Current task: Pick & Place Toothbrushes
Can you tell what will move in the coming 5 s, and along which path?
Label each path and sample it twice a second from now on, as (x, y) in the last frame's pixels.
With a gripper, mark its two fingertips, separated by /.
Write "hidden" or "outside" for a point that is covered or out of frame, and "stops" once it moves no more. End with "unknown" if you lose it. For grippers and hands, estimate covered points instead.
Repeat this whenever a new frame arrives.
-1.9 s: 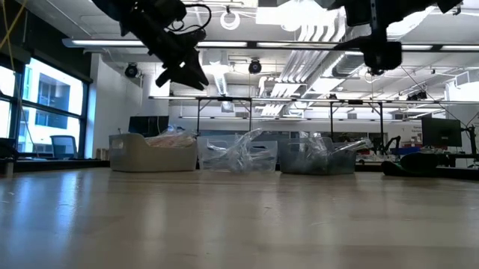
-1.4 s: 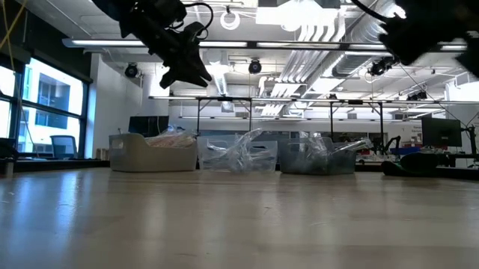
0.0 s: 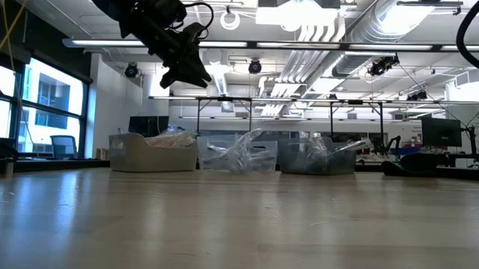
plastic-wrapped white toothbrush: hidden hidden hidden hidden hidden (470, 195) (452, 192) (426, 174) (362, 92) (314, 43) (297, 41)
plastic-wrapped pink toothbrush: hidden hidden hidden hidden hidden (442, 190) (399, 185) (366, 182) (368, 182) stops
robot's left gripper: (206, 86)/(210, 81) (206, 86)/(210, 81) (206, 87)/(209, 82) (205, 87)/(209, 83) (205, 88)/(208, 83) (204, 88)/(208, 84) (204, 88)/(208, 84) (206, 87)/(209, 82) (206, 87)/(210, 82) (211, 82)/(215, 77) (248, 15)/(247, 7)
robot's right gripper: outside outside outside outside outside (413, 190)/(434, 200) (386, 194)/(397, 197) (384, 179)/(385, 180) (348, 84)/(348, 85) (300, 37)/(300, 37) (289, 29)/(289, 30)

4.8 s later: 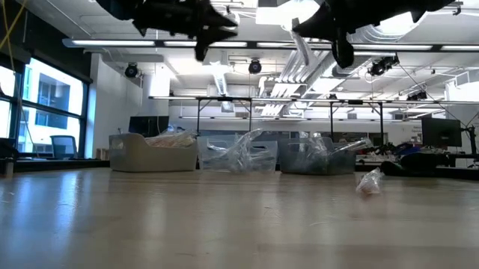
plastic-wrapped white toothbrush: (301, 43) (291, 39) (284, 44) (280, 47) (277, 49) (275, 50) (282, 43) (286, 39) (285, 41) (280, 45) (273, 47)
robot's left gripper: (236, 36)/(237, 28) (260, 21)/(261, 13) (270, 26)/(271, 17) (274, 24)/(276, 14) (278, 29)/(279, 19) (276, 34)/(278, 26) (273, 28)/(275, 20) (270, 24)/(272, 15) (269, 28)/(273, 13) (274, 35)/(277, 19) (278, 38)/(282, 22)
robot's right gripper: (293, 35)/(293, 36) (286, 25)/(286, 25) (278, 37)/(278, 37) (275, 32)/(275, 33) (272, 36)/(272, 37) (272, 35)/(272, 35) (276, 28)/(276, 28) (283, 24)/(283, 25) (283, 26)/(283, 26) (278, 30)/(278, 31) (270, 34)/(270, 34)

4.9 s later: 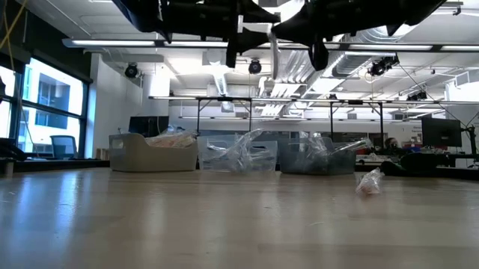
plastic-wrapped white toothbrush: (274, 47) (272, 48) (265, 46) (259, 44) (216, 69) (163, 100) (166, 123) (165, 132) (167, 135) stops
robot's left gripper: (277, 38)/(281, 22) (279, 33)/(282, 24) (280, 29)/(281, 23) (269, 21)/(269, 21) (213, 51)/(213, 51) (181, 88)/(181, 88) (181, 116)/(181, 116) (172, 120)/(178, 122) (171, 110)/(181, 113) (183, 87)/(183, 87) (193, 77)/(193, 77)
robot's right gripper: (272, 32)/(272, 33) (269, 32)/(269, 33) (270, 30)/(270, 30) (288, 6)/(288, 6) (302, 5)/(302, 6) (300, 17)/(300, 17) (301, 21)/(300, 21) (302, 19)/(302, 19) (302, 27)/(302, 28) (315, 56)/(316, 56) (337, 80)/(337, 80)

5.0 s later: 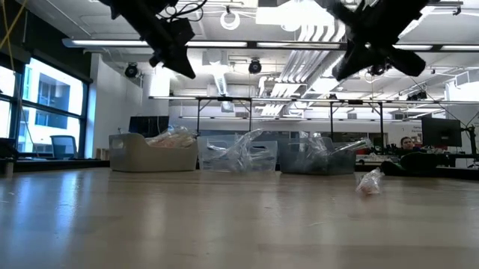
plastic-wrapped pink toothbrush: (370, 182) (370, 182) (370, 182) (369, 182) (376, 178) (362, 142) (315, 86) (277, 55) (268, 40) (259, 31) (254, 31)
robot's left gripper: (193, 77)/(193, 77) (193, 78)/(193, 78) (195, 77)/(195, 77) (195, 77)/(195, 77) (196, 76)/(196, 76) (197, 75)/(197, 75) (199, 72)/(199, 72) (218, 37)/(218, 37) (236, 27)/(237, 20) (251, 21)/(252, 10) (253, 20)/(254, 9)
robot's right gripper: (337, 80)/(337, 80) (372, 124)/(373, 124) (366, 156)/(390, 157) (353, 183)/(375, 185) (363, 183)/(365, 184) (353, 136)/(353, 136) (306, 78)/(306, 78) (273, 43)/(273, 44) (267, 23)/(268, 23) (257, 16)/(258, 16) (253, 20)/(253, 20)

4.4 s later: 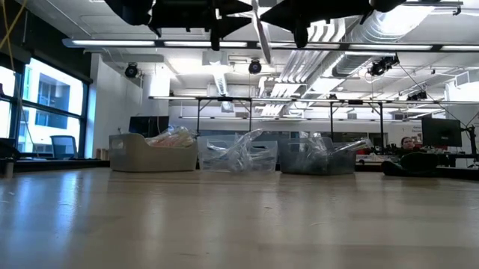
plastic-wrapped pink toothbrush: (260, 31) (255, 31) (249, 31) (241, 30) (210, 46) (168, 91) (155, 116) (162, 132) stops
robot's left gripper: (250, 21)/(251, 9) (252, 21)/(253, 10) (254, 19)/(254, 8) (254, 12)/(254, 11) (222, 27)/(222, 26) (184, 79)/(184, 79) (170, 107)/(170, 107) (164, 111)/(171, 111) (171, 101)/(178, 97) (170, 42)/(174, 33) (161, 16)/(164, 7)
robot's right gripper: (261, 16)/(261, 16) (253, 19)/(253, 19) (253, 18)/(253, 18) (253, 17)/(253, 17) (266, 2)/(266, 4) (269, 5)/(269, 6) (269, 5)/(269, 6) (269, 11)/(269, 12) (268, 7)/(268, 8) outside outside

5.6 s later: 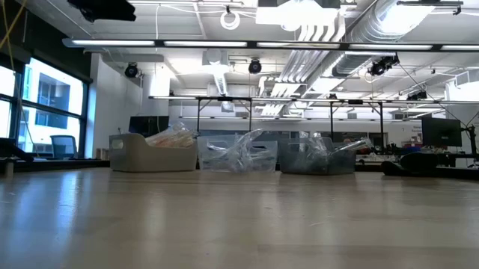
robot's left gripper: (139, 18)/(139, 11) outside (144, 2)/outside outside (165, 29)/(162, 18) (135, 22)/(131, 10) (119, 42)/(115, 30) (128, 66)/(126, 56) (131, 90)/(129, 82) stops
robot's right gripper: outside outside outside outside outside outside outside (385, 8)/(385, 9) (374, 47)/(374, 47) (373, 59)/(373, 59) (373, 59)/(373, 60)

